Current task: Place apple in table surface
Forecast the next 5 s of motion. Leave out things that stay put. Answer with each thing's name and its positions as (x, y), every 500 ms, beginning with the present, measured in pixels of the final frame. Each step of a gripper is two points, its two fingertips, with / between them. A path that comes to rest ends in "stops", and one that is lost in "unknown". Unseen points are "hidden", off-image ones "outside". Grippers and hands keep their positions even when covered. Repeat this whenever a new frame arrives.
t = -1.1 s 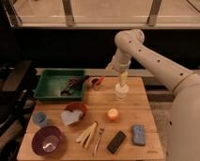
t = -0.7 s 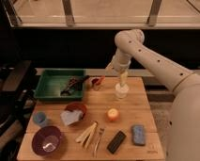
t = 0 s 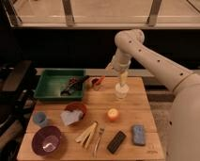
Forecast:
red-yellow apple: (113, 115) (113, 115) (113, 115) (113, 115) (113, 115) (113, 115) (113, 115) (113, 115) (112, 114) (112, 114) (117, 104)
robot's right gripper: (122, 87)/(108, 72) (122, 87)/(108, 72) (122, 87)/(108, 73) (121, 98)/(107, 83) (122, 108)/(107, 93) (121, 119)/(106, 105) (121, 119)/(106, 105) (120, 119)/(105, 106) (118, 120)/(106, 110) (114, 115)/(111, 112) (118, 104)/(117, 103)

